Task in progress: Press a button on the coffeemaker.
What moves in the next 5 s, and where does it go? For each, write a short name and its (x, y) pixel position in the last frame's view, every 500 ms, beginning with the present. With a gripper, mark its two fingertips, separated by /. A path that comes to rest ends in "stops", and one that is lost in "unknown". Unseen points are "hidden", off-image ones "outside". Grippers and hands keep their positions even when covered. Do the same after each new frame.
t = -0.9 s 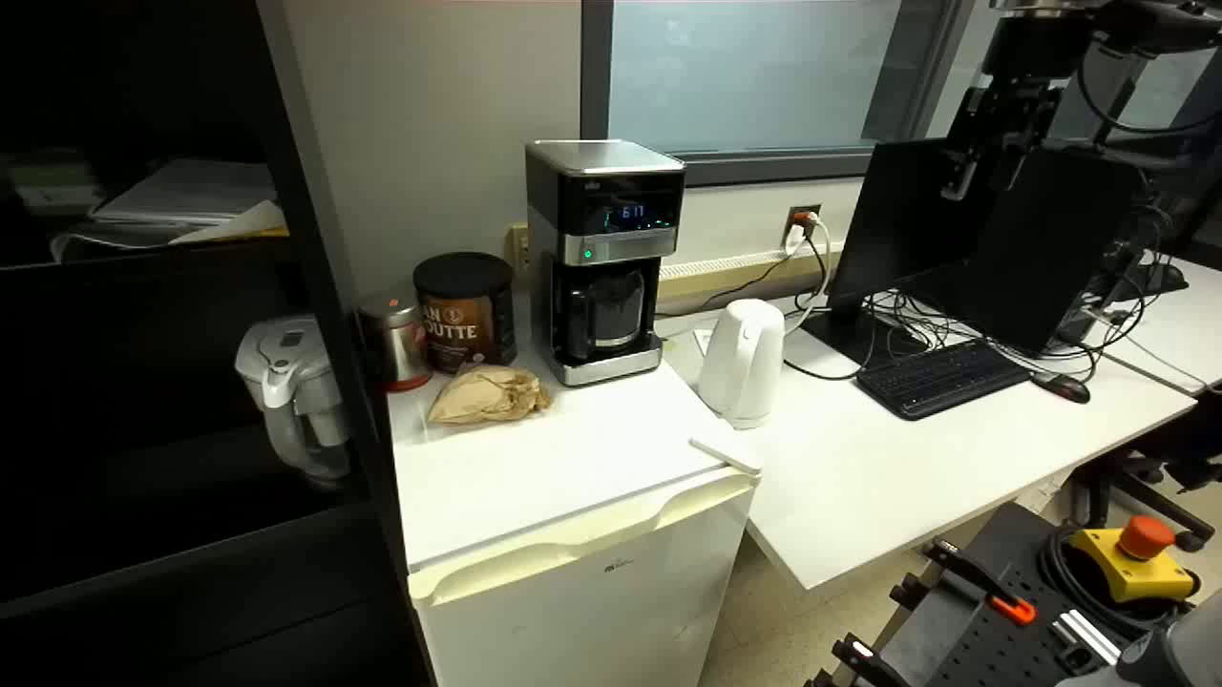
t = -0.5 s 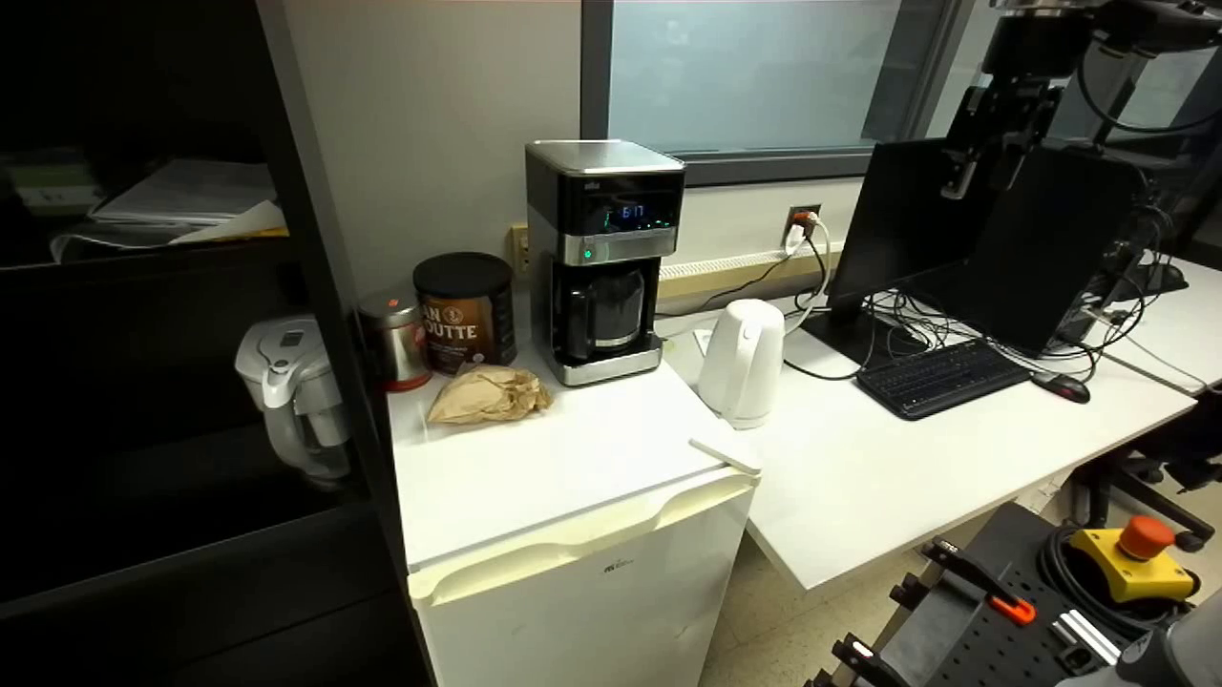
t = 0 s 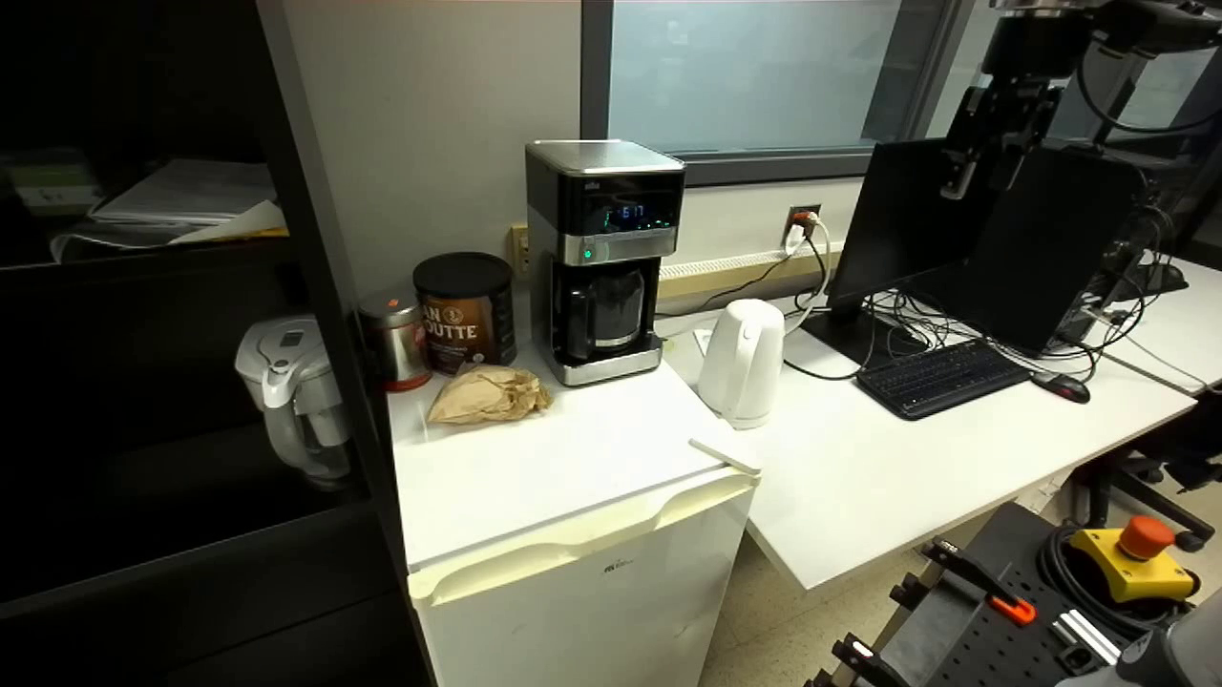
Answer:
gripper: (999, 187)/(954, 197) (955, 200)/(918, 218) (894, 222)/(870, 249) (846, 238)/(833, 273) (807, 258)/(805, 292) (782, 278)/(784, 289) (747, 264)/(747, 265) (715, 261)/(715, 262) (693, 259)/(693, 260) (687, 250)/(687, 251) (684, 242)/(684, 243)

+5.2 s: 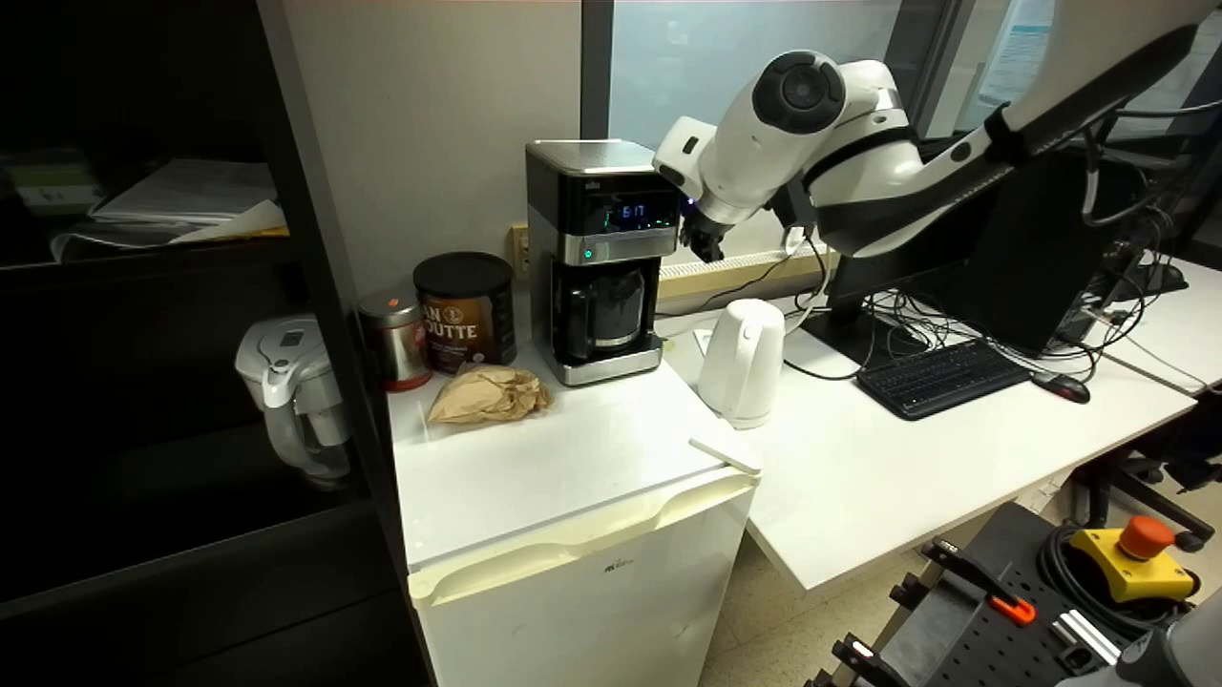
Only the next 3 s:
gripper: (683, 238)/(684, 239) (680, 238)/(680, 239) (672, 240)/(672, 240) (670, 240)/(670, 241) (663, 242)/(663, 243) stops

